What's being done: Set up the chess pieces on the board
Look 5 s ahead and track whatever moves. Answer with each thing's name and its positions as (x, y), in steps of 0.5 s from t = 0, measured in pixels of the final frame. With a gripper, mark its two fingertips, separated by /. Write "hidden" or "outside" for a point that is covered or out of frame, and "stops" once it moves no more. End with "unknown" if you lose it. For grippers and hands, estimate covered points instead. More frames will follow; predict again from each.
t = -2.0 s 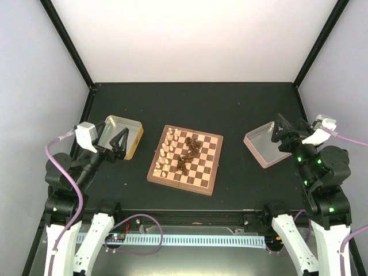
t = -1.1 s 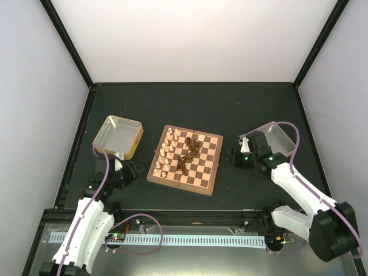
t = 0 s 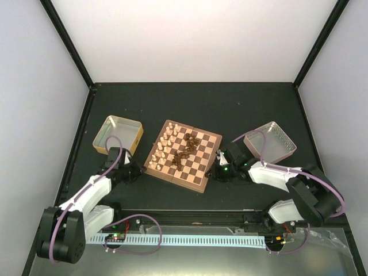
dark chess piece: (179, 167) (175, 162) (174, 162) hidden hidden hidden (183, 158) (184, 154) (181, 154) stops
dark chess piece: (177, 161) (174, 157) (174, 156) hidden hidden hidden (173, 152) stops
dark chess pawn: (174, 162) (170, 157) (170, 156) hidden hidden hidden (170, 154) (170, 154) (170, 154) (170, 154) hidden
robot's left gripper: (143, 172)/(146, 169) (138, 161)/(142, 158) (129, 156)/(134, 153) (128, 153)/(134, 150) (129, 153)/(136, 150) (132, 153)/(140, 150) (151, 155)/(158, 152) (165, 156)/(172, 153) (171, 156)/(178, 151) (173, 149)/(179, 145) (174, 154)/(176, 153)
robot's right gripper: (205, 176)/(209, 177) (199, 174)/(202, 175) (191, 161)/(199, 160) (171, 162)/(179, 159) (175, 164)/(181, 162) (177, 164)/(179, 163) (186, 161)/(188, 160) (182, 157)/(183, 156) (180, 159)/(181, 158) stops

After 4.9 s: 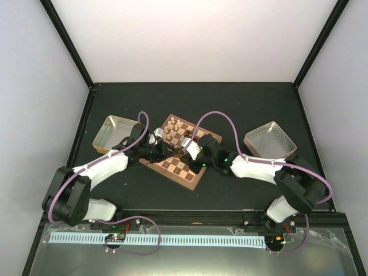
dark chess piece: (179, 153) (188, 152) (196, 158) (197, 164) (190, 158) (188, 153) (189, 149) (191, 140) (191, 136) (194, 135) (202, 133)
dark chess piece: (173, 152) (173, 152) hidden hidden hidden hidden (177, 162) stops
robot's left gripper: (174, 154)/(177, 152) (171, 149)/(173, 148) (177, 161)/(180, 161) (172, 158)/(182, 161) (175, 154)/(187, 152) (186, 155)/(190, 152) (189, 149)/(191, 148) (189, 141)/(189, 139) (189, 135)/(189, 132) (188, 136)/(188, 133) (160, 145)/(171, 141)
robot's right gripper: (181, 160)/(182, 158) (188, 156)/(189, 155) (200, 157)/(201, 157) (197, 165)/(198, 165) (188, 160)/(189, 159) (187, 157)/(188, 156) (189, 153)/(193, 147) (200, 134)/(203, 135) (192, 135)/(192, 137) (191, 138)/(191, 138) (204, 134)/(206, 135)

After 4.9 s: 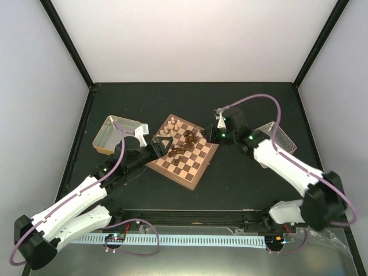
robot's left gripper: (162, 144)/(172, 139) (152, 150)/(166, 151) (152, 150)/(166, 153) (151, 150)/(166, 152) (151, 149)/(166, 152) (149, 149)/(164, 151) (134, 148)/(148, 146) (147, 155)/(160, 154) (165, 162)/(176, 163) (174, 161)/(180, 162) (174, 163)/(179, 164)
robot's right gripper: (203, 133)/(204, 133) (208, 139)/(209, 139) (208, 137)/(210, 137) (206, 135)/(210, 135) (205, 136)/(209, 135) (200, 130)/(208, 129) (172, 155)/(180, 152) (176, 161)/(183, 160) (184, 154)/(191, 155) (190, 157)/(196, 158) (192, 157)/(198, 158)

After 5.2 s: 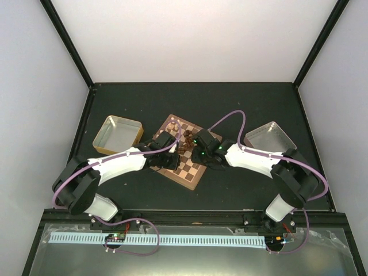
dark chess piece: hidden hidden (189, 160) (192, 162) (194, 160) hidden hidden (190, 177) stops
robot's left gripper: (176, 163)/(178, 164) (175, 163)/(178, 164) (180, 166)/(182, 168) (182, 165)/(184, 167) (179, 163)/(181, 165) (166, 154)/(169, 155) (166, 155)/(169, 155) (166, 154)/(169, 154) (173, 162)/(176, 163) (175, 168)/(180, 170) (176, 168)/(180, 170)
robot's right gripper: (192, 157)/(199, 159) (186, 155)/(193, 157) (186, 158)/(193, 163) (186, 160)/(188, 162) (191, 160)/(192, 160) (193, 169)/(195, 168) (188, 173)/(191, 171) (186, 164)/(196, 160) (205, 157)/(215, 159) (210, 159)/(219, 161) (211, 158)/(220, 161)

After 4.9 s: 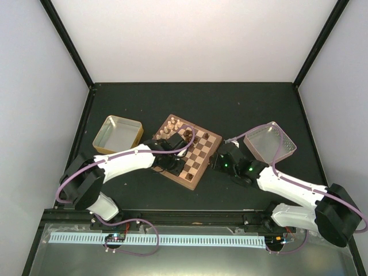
robot's left gripper: (174, 167)/(181, 170) (180, 167)/(182, 168) (191, 168)/(193, 169) (192, 169)/(194, 170) (189, 164)/(198, 170) (177, 145)/(183, 147) (167, 150)/(174, 152) (167, 153)/(169, 154) (176, 164)/(178, 165) (181, 171)/(183, 172) (182, 171)/(184, 172)
robot's right gripper: (210, 158)/(220, 160) (212, 160)/(222, 162) (214, 161)/(224, 164) (215, 161)/(224, 164) (215, 160)/(225, 163) (216, 158)/(226, 160) (218, 163)/(228, 165) (219, 163)/(228, 164) (220, 163)/(230, 164) (223, 164)/(233, 166) (224, 165)/(234, 167)

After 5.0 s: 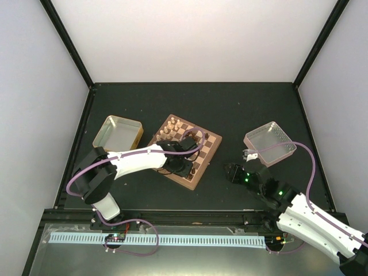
robot's left gripper: (182, 171)/(184, 172) (179, 171)/(186, 174) (171, 150)/(180, 152) (170, 146)/(177, 148) (170, 143)/(176, 145) (172, 145)/(174, 146) (171, 145)/(173, 146) (184, 159)/(186, 160) (186, 164)/(188, 165) (184, 164)/(190, 167) (180, 156)/(188, 159)
robot's right gripper: (224, 165)/(234, 167) (225, 165)/(234, 167) (229, 165)/(239, 167) (232, 164)/(241, 167) (233, 159)/(242, 162) (231, 156)/(240, 159) (231, 156)/(240, 159) (230, 159)/(239, 162) (228, 160)/(237, 163) (228, 160)/(237, 163) (226, 158)/(235, 161)

